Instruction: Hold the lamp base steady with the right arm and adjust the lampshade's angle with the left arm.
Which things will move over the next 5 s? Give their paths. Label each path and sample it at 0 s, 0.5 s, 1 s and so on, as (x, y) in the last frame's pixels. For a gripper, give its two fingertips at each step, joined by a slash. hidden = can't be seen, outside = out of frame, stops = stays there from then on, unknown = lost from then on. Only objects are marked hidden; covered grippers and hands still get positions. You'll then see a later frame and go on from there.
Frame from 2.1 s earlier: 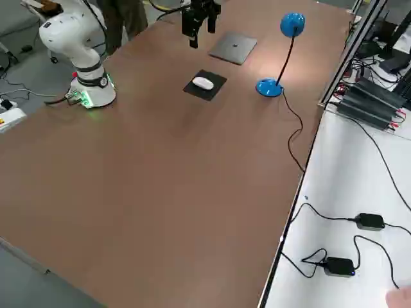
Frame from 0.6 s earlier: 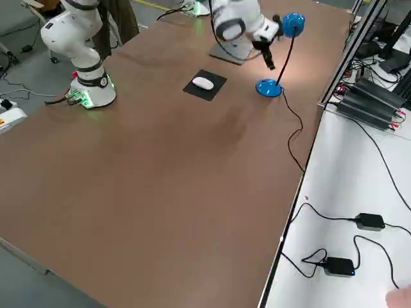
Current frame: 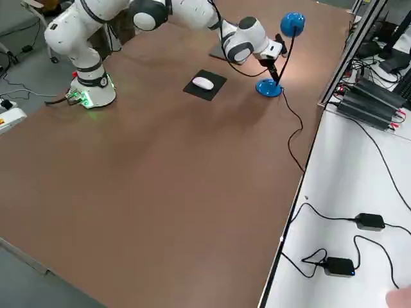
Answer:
robot's left gripper: outside outside outside outside (294, 3)/(312, 7) (290, 10)/(308, 15) (291, 11)/(309, 17) (294, 16)/(312, 21) (290, 17)/(307, 24) (290, 20)/(307, 27) (290, 21)/(306, 28)
robot's right gripper: (279, 80)/(274, 68) (279, 85)/(275, 75) (279, 84)/(277, 80) (280, 85)/(279, 82) stops

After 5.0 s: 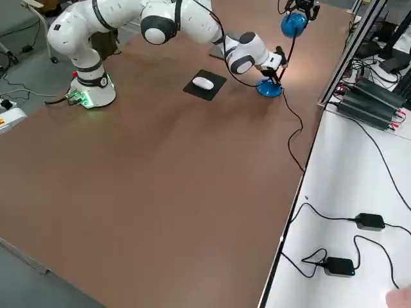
blue lampshade: (293, 25) (293, 25) (292, 25) (292, 25) (292, 25) (289, 25) (286, 25) (284, 24) stops
robot's left gripper: (290, 21)/(306, 28) (291, 24)/(303, 29) (292, 25)/(302, 29) (292, 25)/(302, 29) (292, 25)/(302, 29) (291, 25)/(299, 30) (288, 25)/(296, 30) (286, 24)/(293, 30) stops

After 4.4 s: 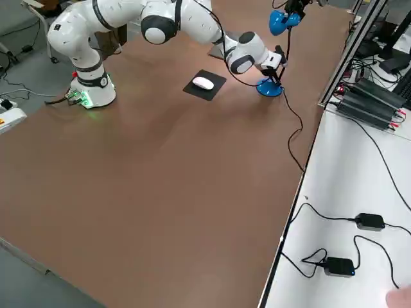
robot's left gripper: (286, 23)/(291, 29) (286, 23)/(290, 29) (286, 22)/(290, 28) (287, 9)/(294, 19) outside outside outside outside outside outside outside
robot's right gripper: (281, 85)/(280, 83) (281, 85)/(280, 83) (281, 84)/(280, 83) (281, 85)/(280, 83) (281, 85)/(280, 83) (282, 87)/(280, 83) (283, 87)/(281, 81) (281, 85)/(278, 73) (267, 77)/(265, 65) (238, 55)/(243, 45) (214, 34)/(228, 25)

